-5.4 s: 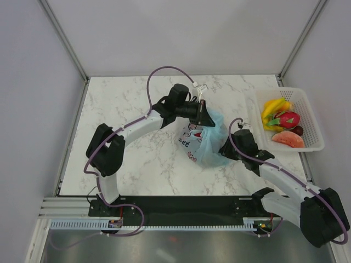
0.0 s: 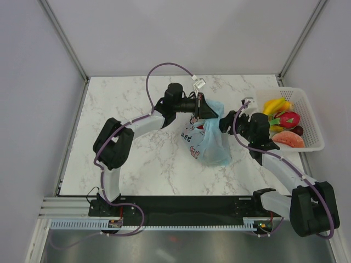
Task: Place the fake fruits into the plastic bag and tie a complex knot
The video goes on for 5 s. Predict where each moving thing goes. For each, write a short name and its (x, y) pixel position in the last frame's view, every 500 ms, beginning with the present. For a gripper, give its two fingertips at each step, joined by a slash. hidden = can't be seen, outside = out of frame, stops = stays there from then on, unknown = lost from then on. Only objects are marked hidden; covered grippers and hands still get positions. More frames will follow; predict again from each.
right gripper: (220, 123)/(222, 131) (222, 123)/(223, 131) (223, 123)/(224, 131) (224, 123)/(225, 131) (225, 123)/(226, 131) (226, 123)/(227, 131) (227, 123)/(228, 131) (228, 123)/(229, 131) (229, 123)/(230, 131) stops

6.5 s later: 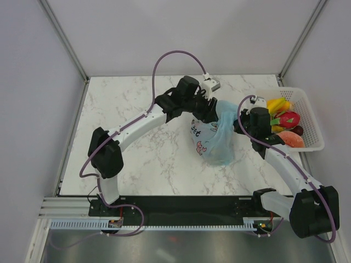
left gripper: (217, 119)/(209, 123) (220, 121)/(212, 124) (222, 122)/(214, 125) (215, 120)/(209, 123) (204, 118)/(200, 120) (200, 117)/(196, 120) (208, 119)/(203, 122) (215, 121)/(209, 124) (223, 122)/(216, 126) (226, 123)/(218, 127) (226, 122)/(218, 127)

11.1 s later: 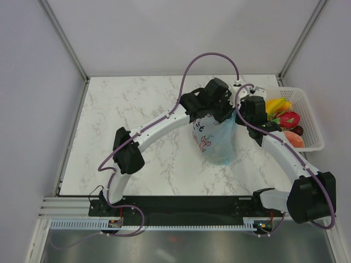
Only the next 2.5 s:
left gripper: (229, 118)/(222, 122) (229, 121)/(223, 124) (230, 122)/(225, 126) (232, 124)/(227, 127) (231, 125)/(226, 130) (230, 127)/(225, 131)

